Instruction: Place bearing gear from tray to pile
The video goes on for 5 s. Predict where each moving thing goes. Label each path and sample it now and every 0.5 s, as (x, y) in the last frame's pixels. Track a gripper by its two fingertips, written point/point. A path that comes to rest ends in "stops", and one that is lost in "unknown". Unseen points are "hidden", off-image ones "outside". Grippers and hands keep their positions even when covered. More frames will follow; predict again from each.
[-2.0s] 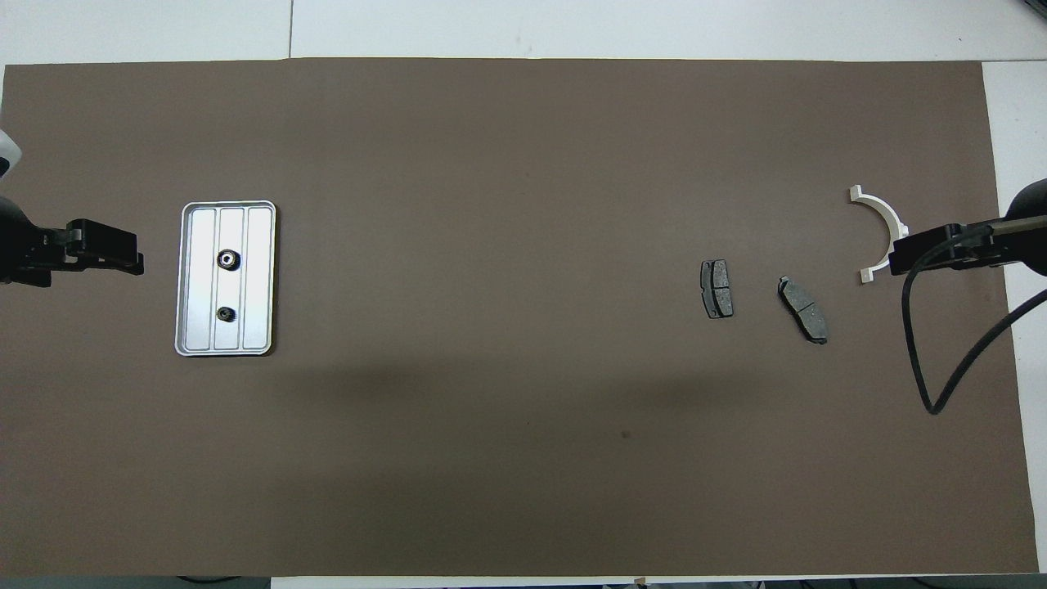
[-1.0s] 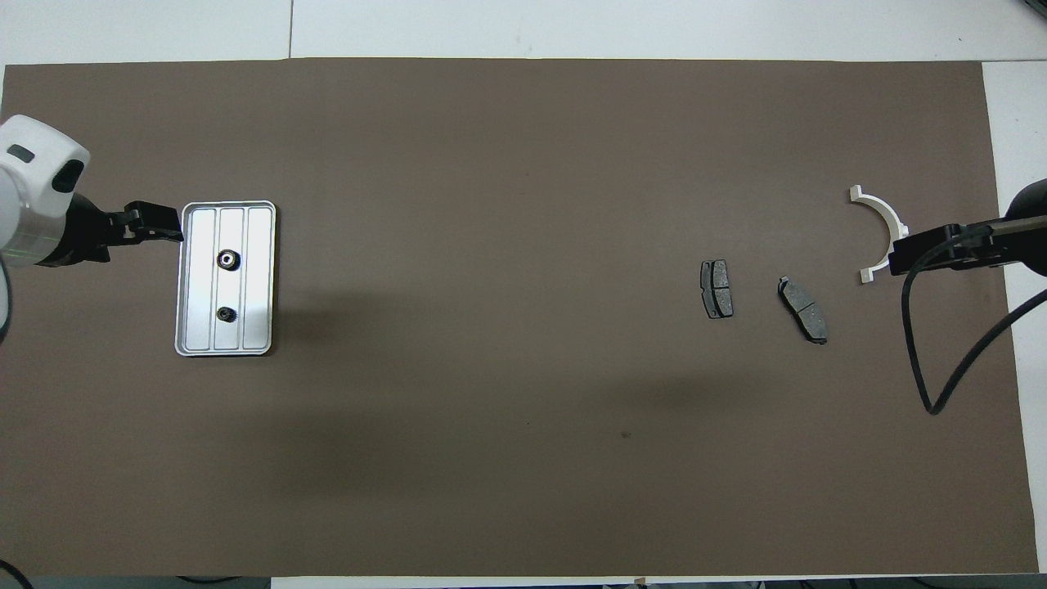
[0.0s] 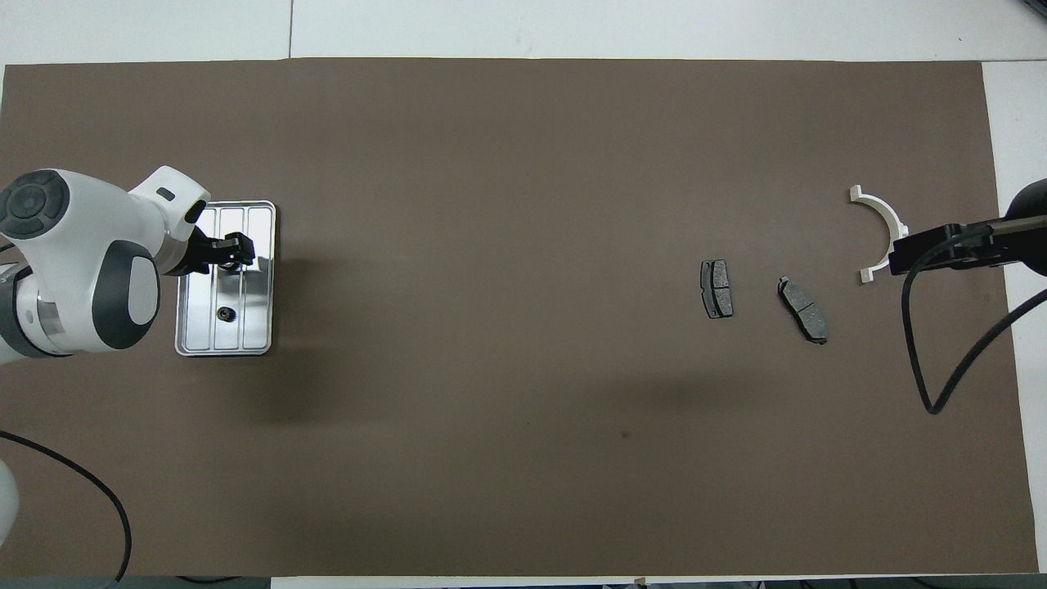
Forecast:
larger black bearing gear: (227, 259) (227, 259) (234, 252) (249, 239) hidden hidden hidden (491, 293) (491, 293) (491, 293) hidden
robot's left gripper: (243, 256)/(202, 264) (242, 257)/(207, 265) (236, 257)/(216, 262) (317, 228)/(295, 237) (472, 260)/(454, 271) (501, 280)/(483, 291) (500, 283)/(474, 299) (393, 278)/(336, 303) (225, 294)/(173, 303) (235, 294)/(198, 299) (238, 304)/(202, 308)
robot's right gripper: (990, 256)/(898, 263) (991, 254)/(900, 265) (986, 258)/(896, 271) (912, 252)/(833, 265) (871, 247)/(798, 258) (867, 246)/(796, 257) (867, 246)/(796, 256) (833, 252)/(760, 256) (676, 279)/(608, 268) (587, 285)/(527, 267) (531, 276)/(478, 256)

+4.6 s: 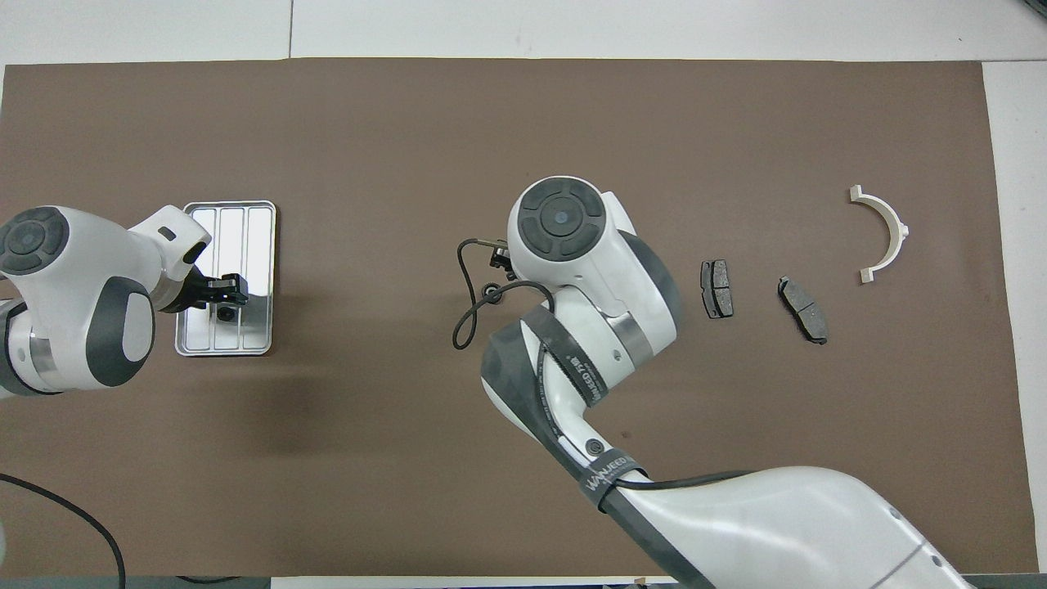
smaller black bearing gear: (226, 314) (226, 314) (226, 314) (219, 297) (192, 268) (197, 267) (203, 267) hidden hidden hidden hidden
robot's left gripper: (236, 295)/(200, 300) (238, 305)/(202, 310) (236, 308)/(213, 311) (227, 295)/(213, 298) (202, 265)/(187, 270) (209, 265)/(194, 270) (213, 264)/(197, 270) (245, 255)/(229, 262) (471, 256)/(458, 265) (504, 272)/(492, 280) (499, 277)/(478, 291)
robot's right gripper: (578, 285)/(519, 267) (527, 276)/(474, 256) (508, 286)/(462, 267) (511, 290)/(465, 272) (510, 293)/(468, 277) (502, 291)/(474, 280) (498, 289)/(479, 282) (596, 242)/(573, 240) (809, 168)/(783, 174) (801, 173)/(780, 180) (789, 173)/(769, 179)

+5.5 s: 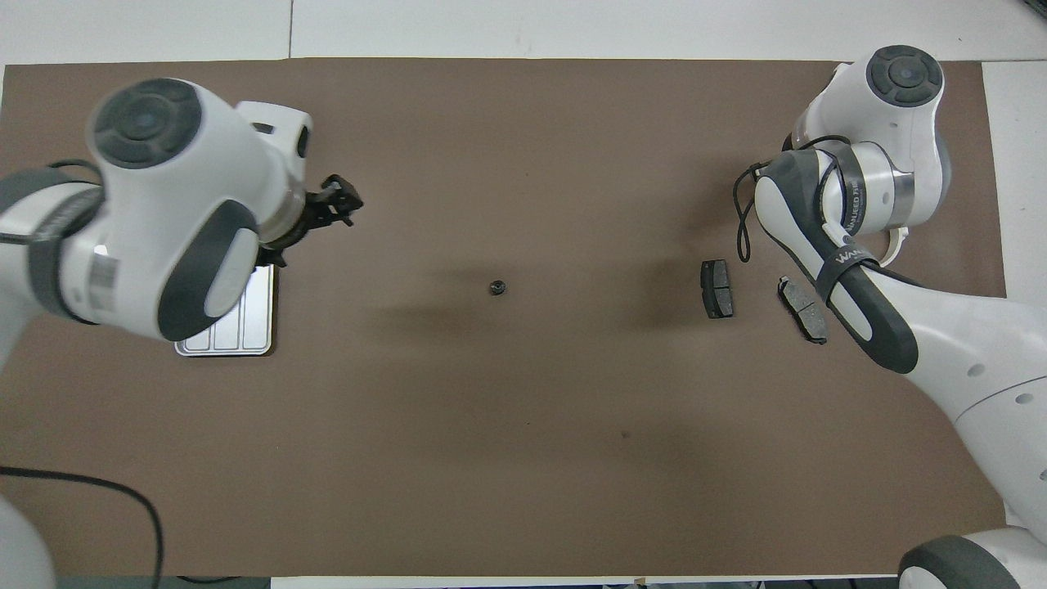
robot's left gripper: (338, 218)/(278, 256) (140, 251)/(58, 284) (118, 268)/(32, 294) (127, 264)/(41, 287) (70, 274)/outside (83, 277)/outside (86, 281)/outside stops
robot's right gripper: (792, 173)/(764, 181) (778, 183)/(718, 193) (608, 252)/(546, 235) (517, 296)/(461, 276) (525, 289)/(472, 268) (531, 289)/(484, 269) (524, 294)/(486, 278) (512, 288)/(499, 283) (528, 279)/(514, 274) (693, 181)/(677, 182) (703, 196)/(689, 198)

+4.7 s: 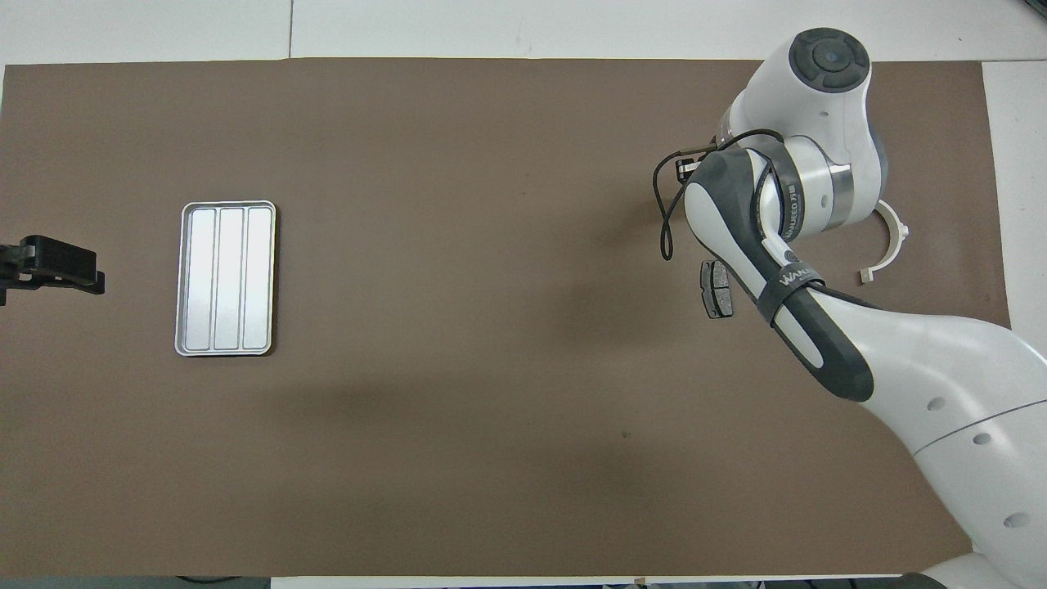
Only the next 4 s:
robot's right gripper: (713, 185)/(698, 186) (703, 196)/(689, 198) (705, 195)/(687, 198) (740, 185)/(687, 192) (759, 174)/(703, 180) (838, 171)/(771, 183) (965, 215)/(878, 229) (1018, 250)/(925, 265) (1012, 269)/(921, 282)

